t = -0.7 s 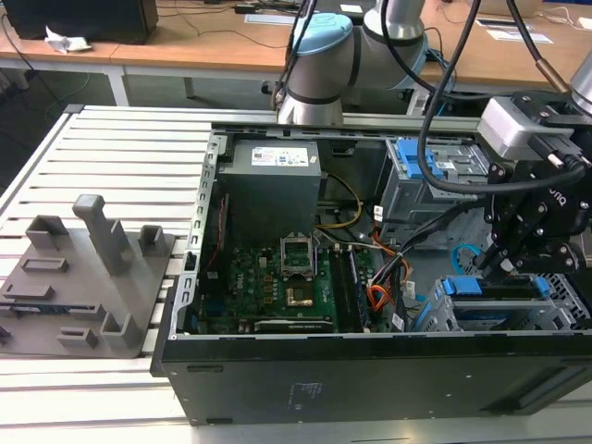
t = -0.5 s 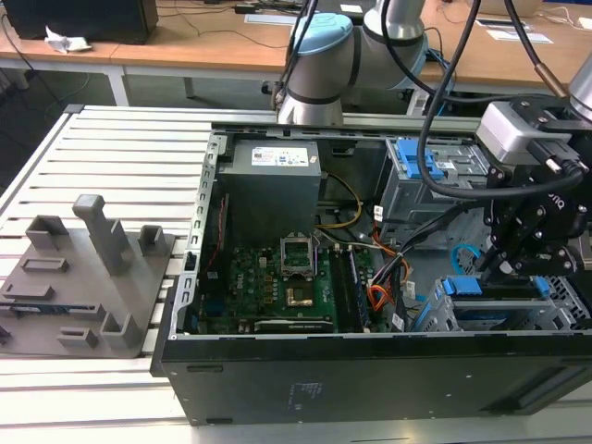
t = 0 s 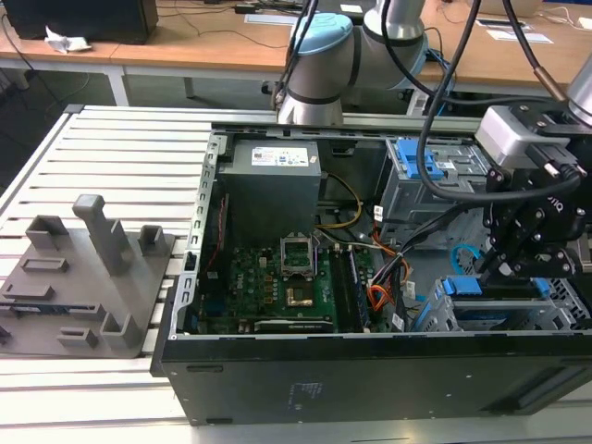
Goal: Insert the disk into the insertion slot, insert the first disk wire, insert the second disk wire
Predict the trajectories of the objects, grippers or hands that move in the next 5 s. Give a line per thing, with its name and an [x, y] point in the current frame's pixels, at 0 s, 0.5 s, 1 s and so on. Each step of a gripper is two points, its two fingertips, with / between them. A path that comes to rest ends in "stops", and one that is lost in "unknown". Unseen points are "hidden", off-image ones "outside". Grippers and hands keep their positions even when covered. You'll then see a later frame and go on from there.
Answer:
gripper: [486, 271]/[489, 276] [490, 270]/[493, 276] [489, 268]/[492, 273] [493, 269]/[496, 274] [494, 270]/[497, 275] [495, 273]/[498, 278] [495, 274]/[498, 279] [495, 275]/[498, 280] [498, 267]/[504, 278] [504, 259]/[509, 269] [512, 257]/[512, 258]

